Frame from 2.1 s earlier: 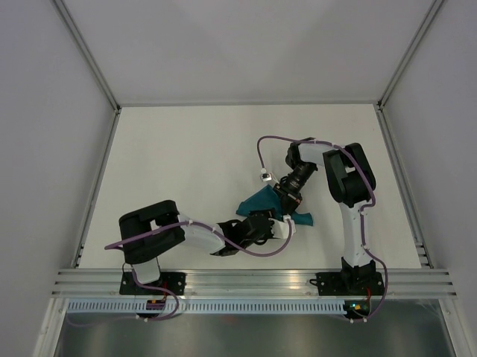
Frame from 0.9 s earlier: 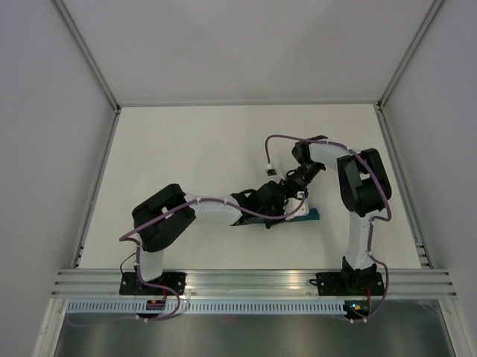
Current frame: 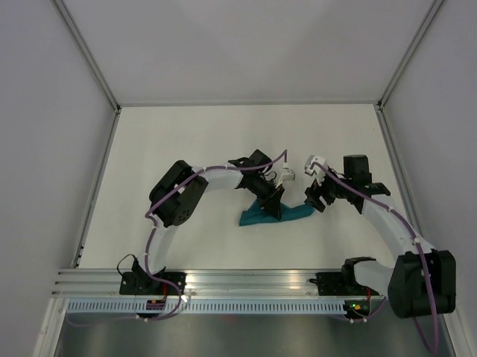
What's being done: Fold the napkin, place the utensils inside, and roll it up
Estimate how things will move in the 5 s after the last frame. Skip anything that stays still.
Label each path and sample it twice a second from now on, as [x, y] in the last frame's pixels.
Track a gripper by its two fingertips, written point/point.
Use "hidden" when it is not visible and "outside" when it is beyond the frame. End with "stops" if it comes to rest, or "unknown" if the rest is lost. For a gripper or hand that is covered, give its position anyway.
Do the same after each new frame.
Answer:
teal cloth napkin: [273, 213] [272, 213] [271, 213] [269, 210] [267, 208] [267, 206] [267, 206] [269, 208] [275, 208] [279, 210] [282, 211]
robot's left gripper: [279, 217]/[280, 219] [279, 217]/[280, 218] [278, 218]/[279, 219] [275, 212]/[276, 213] [246, 173]/[250, 175] [226, 170]/[232, 172] [260, 203]/[265, 211] [269, 209]/[273, 220] [277, 213]/[278, 216] [283, 213]/[284, 215] [284, 213]/[285, 215]
robot's right gripper: [304, 201]/[313, 184] [290, 228]/[292, 206] [284, 223]/[284, 208] [284, 216]/[284, 212] [282, 213]/[282, 211] [282, 211]/[282, 210] [281, 213]/[281, 212] [282, 217]/[282, 216] [284, 219]/[284, 214] [287, 192]/[292, 182] [310, 180]/[320, 167]

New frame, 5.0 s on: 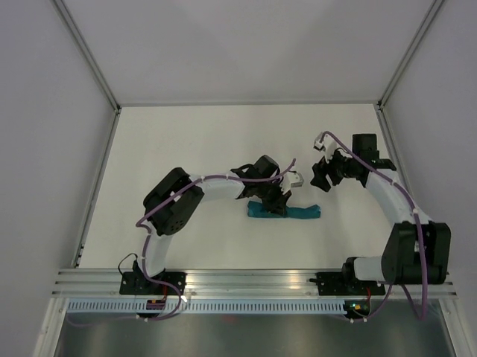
teal cloth napkin: [282, 211] [277, 216] [275, 217] [274, 217] [273, 213] [274, 209] [275, 211] [276, 214] [279, 215] stops
robot's left gripper: [284, 214]/[285, 215] [278, 218]/[279, 219] [276, 220]/[277, 221] [274, 218]/[275, 219] [251, 183]/[255, 186] [235, 177]/[242, 180] [258, 203]/[264, 212] [272, 211]/[276, 222] [278, 218]/[278, 219] [280, 217]/[280, 218] [280, 215]/[280, 216]
robot's right gripper: [311, 182]/[321, 169] [295, 225]/[299, 204] [285, 230]/[286, 212] [285, 221]/[285, 217] [285, 219]/[285, 215] [286, 211]/[286, 208] [286, 212]/[285, 210] [288, 218]/[287, 216] [289, 218]/[288, 214] [287, 187]/[293, 176] [311, 183]/[321, 170]

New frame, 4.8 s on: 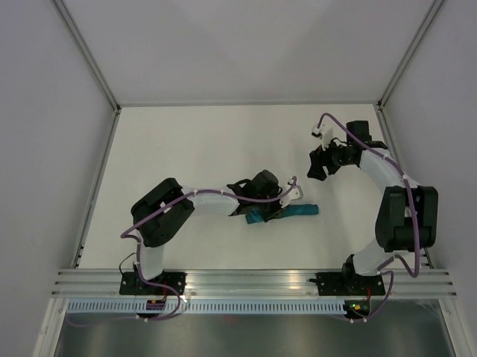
teal cloth napkin: [282, 213] [282, 213] [282, 213] [280, 215] [277, 217] [276, 218] [274, 217] [272, 216] stops
robot's left gripper: [280, 215]/[281, 216] [281, 215]/[281, 216] [281, 217]/[281, 218] [278, 219]/[278, 220] [275, 219]/[275, 220] [274, 218]/[275, 222] [271, 215]/[273, 219] [268, 213]/[270, 217] [269, 215]/[270, 218] [269, 215]/[271, 218] [263, 201]/[268, 206]
robot's right gripper: [307, 175]/[317, 164] [304, 201]/[311, 181] [291, 224]/[294, 203] [288, 222]/[290, 202] [286, 218]/[288, 201] [286, 217]/[287, 198] [286, 222]/[287, 204] [285, 222]/[287, 204] [279, 224]/[279, 205] [273, 221]/[273, 210] [274, 216]/[274, 213]

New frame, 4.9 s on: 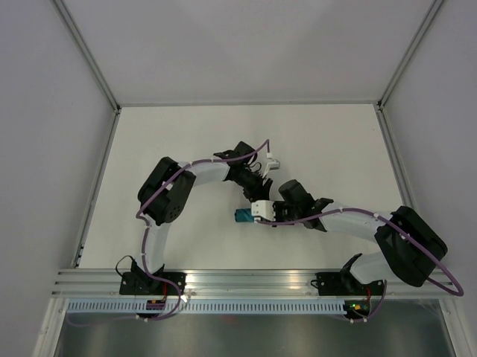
teal cloth napkin: [271, 215] [266, 209] [255, 192] [249, 181] [246, 175] [245, 174] [245, 174] [248, 173] [252, 173] stops
robot's left gripper: [265, 205]/[270, 210] [233, 162]/[244, 166] [214, 162]/[228, 162] [213, 177]/[227, 175] [224, 178]/[236, 174] [225, 169]/[236, 163] [232, 163]/[236, 161] [236, 158]/[239, 157] [237, 161]/[242, 159] [236, 161]/[246, 158] [233, 162]/[243, 159]
robot's right gripper: [274, 216]/[274, 213] [270, 210]/[270, 207] [257, 195]/[258, 193] [248, 182]/[250, 181] [243, 178]/[245, 178] [242, 178]/[244, 177] [242, 178]/[244, 177] [243, 175]/[255, 172] [248, 176]/[261, 171] [247, 181]/[258, 176] [247, 184]/[260, 177]

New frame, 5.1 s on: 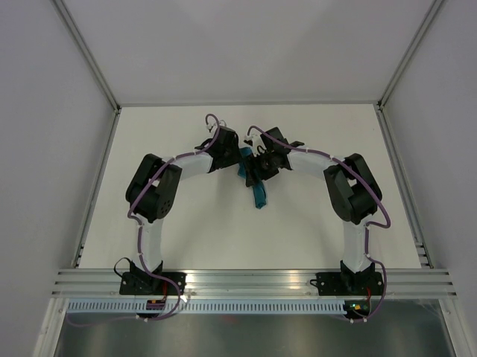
teal cloth napkin: [252, 176] [253, 178] [253, 178] [253, 178] [254, 178] [255, 177] [263, 171] [267, 168] [272, 170] stops
robot's left gripper: [232, 161]/[242, 158] [233, 160]/[242, 157] [224, 158]/[233, 153] [210, 144]/[219, 139] [210, 146]/[219, 141] [207, 148]/[216, 142] [208, 155]/[216, 149] [213, 159]/[220, 153] [224, 167]/[232, 162] [241, 167]/[249, 162] [250, 166]/[258, 162]
robot's right gripper: [247, 185]/[260, 178] [251, 184]/[264, 176] [248, 176]/[262, 164] [251, 188]/[262, 175] [253, 188]/[263, 175] [256, 185]/[260, 178] [265, 176]/[267, 174] [269, 173]/[270, 173] [275, 175]/[276, 176] [278, 173]/[282, 177] [288, 165]/[296, 165]

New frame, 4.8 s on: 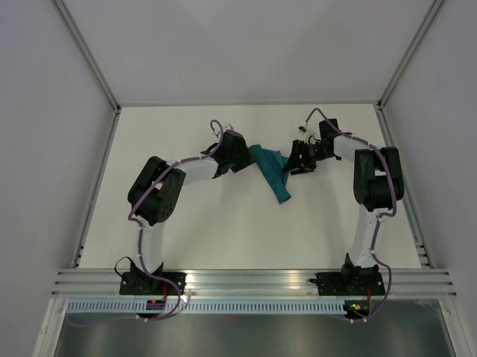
teal cloth napkin: [274, 170] [274, 170] [274, 170] [274, 170] [274, 170] [270, 171] [269, 173] [270, 178] [271, 181] stops
robot's left gripper: [247, 165]/[255, 161] [252, 165]/[260, 161] [222, 144]/[230, 137] [211, 145]/[219, 137] [210, 148]/[217, 140] [210, 159]/[217, 152] [220, 162]/[228, 157] [241, 156]/[253, 153] [236, 163]/[249, 162] [241, 164]/[246, 163] [241, 164]/[246, 163]
robot's right gripper: [284, 171]/[291, 172] [272, 169]/[281, 163] [263, 172]/[274, 163] [260, 174]/[270, 164] [264, 171]/[267, 168] [263, 169]/[265, 168] [263, 173]/[264, 173] [263, 178]/[264, 178] [264, 181]/[265, 182] [263, 177]/[270, 178] [272, 177]/[281, 169]

